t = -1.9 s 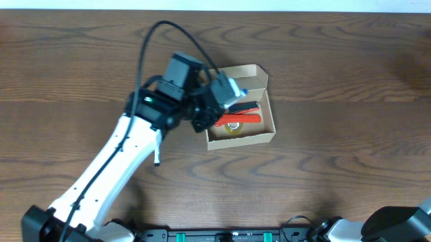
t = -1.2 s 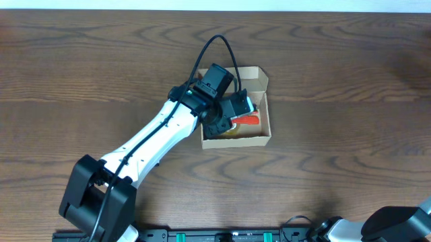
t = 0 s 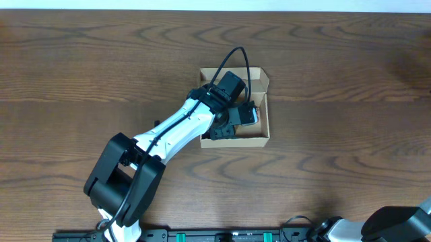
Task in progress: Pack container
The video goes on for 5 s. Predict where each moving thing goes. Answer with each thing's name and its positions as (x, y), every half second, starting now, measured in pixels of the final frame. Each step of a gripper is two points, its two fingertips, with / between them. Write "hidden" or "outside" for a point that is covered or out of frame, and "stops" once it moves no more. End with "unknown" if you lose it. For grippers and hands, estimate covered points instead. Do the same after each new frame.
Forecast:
robot's left gripper: (223, 119)/(226, 131) (222, 85)/(227, 103) (111, 79)/(134, 84) (131, 107)/(152, 108) (138, 136)/(163, 136) (141, 140)/(165, 138) (144, 144)/(166, 142) (144, 147)/(166, 144) (151, 146)/(158, 145) (157, 145)/(158, 145) (175, 81)/(176, 81)

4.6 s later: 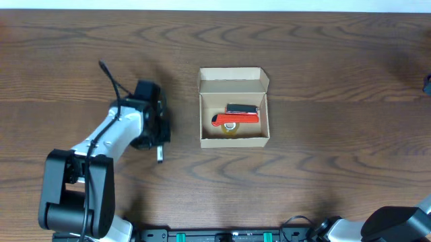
black-capped marker: (159, 139) hidden (227, 94) (232, 111) (234, 124) (229, 134) stops
robot's left gripper: (159, 141)/(160, 141) (187, 76)/(188, 77) (225, 92)/(225, 94) (231, 111)/(230, 112) (230, 118)/(228, 125) (225, 115)/(225, 126) (193, 50)/(204, 62) (117, 44)/(118, 44) (141, 81)/(142, 81) (165, 92)/(165, 92) (176, 97)/(176, 97)
robot's right gripper: outside outside outside outside outside outside (414, 65)/outside (406, 67)/(406, 67) (352, 77)/(352, 77) (313, 78)/(313, 78) (298, 77)/(298, 77)

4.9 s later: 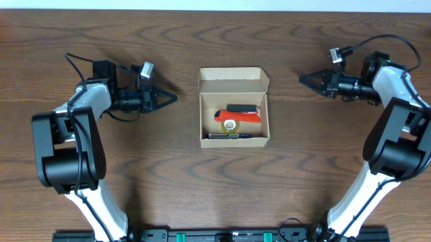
cardboard box with hinged lid: (234, 108) (234, 108) (234, 108) (234, 108) (234, 108) (234, 108) (234, 107) (234, 104) (235, 99) (236, 90) (236, 98)
robot's left gripper: (176, 98)/(176, 98) (175, 85)/(175, 85) (185, 90)/(185, 90) (192, 92)/(192, 92) (193, 91)/(193, 91) (196, 92)/(196, 92) (202, 94)/(202, 94) (204, 95)/(204, 95) (209, 87)/(209, 87) (211, 70)/(211, 70) (209, 58)/(209, 58)
robot's right gripper: (300, 78)/(300, 78) (292, 80)/(292, 80) (284, 78)/(284, 78) (278, 80)/(278, 80) (275, 86)/(275, 86) (265, 88)/(265, 88) (261, 89)/(261, 89) (255, 90)/(255, 90) (250, 92)/(250, 92) (254, 76)/(254, 76) (258, 76)/(258, 76)

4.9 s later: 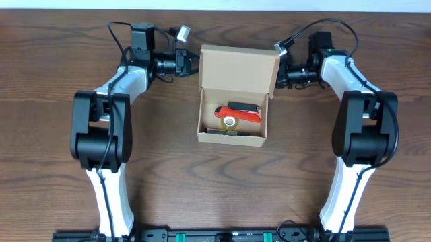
cardboard box with hinged lid: (236, 95) (234, 111) (232, 116) stops
robot's left gripper: (211, 62)/(211, 62) (201, 73)/(201, 73) (181, 89)/(186, 91) (104, 84)/(117, 84) (85, 90)/(99, 88) (101, 91)/(114, 90) (115, 95)/(127, 95) (116, 97)/(127, 97) (116, 96)/(138, 97) (117, 73)/(153, 80) (113, 125)/(150, 127)
robot's right gripper: (256, 78)/(256, 78) (265, 58)/(265, 58) (274, 56)/(274, 56) (291, 39)/(291, 39) (235, 90)/(235, 90) (241, 115)/(241, 115) (242, 126)/(242, 126) (242, 131)/(242, 131) (243, 120)/(246, 120) (281, 56)/(314, 52) (306, 82)/(341, 81)

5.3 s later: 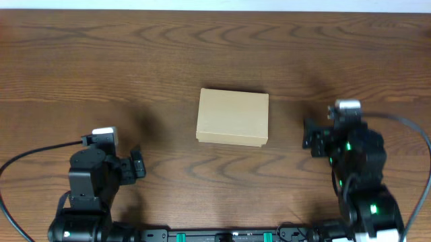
robot's left gripper: (100, 151)/(137, 147) (100, 133)/(137, 132) (104, 155)/(140, 154) (105, 163)/(141, 163) (105, 163)/(141, 163) (106, 163)/(141, 163) (105, 163)/(141, 163) (106, 163)/(141, 163) (105, 163)/(141, 162) (84, 110)/(127, 110) (91, 125)/(132, 124)
robot's right gripper: (306, 119)/(341, 117) (305, 135)/(343, 133) (304, 137)/(342, 135) (305, 122)/(344, 120) (304, 123)/(346, 115) (297, 131)/(334, 127) (292, 139)/(328, 133) stops

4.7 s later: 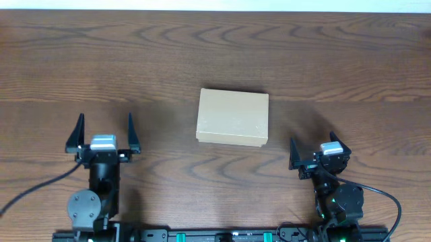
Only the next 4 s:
robot's left gripper: (84, 116)/(128, 115) (97, 127)/(137, 128) (114, 133)/(150, 139) (106, 134)/(142, 137) stops

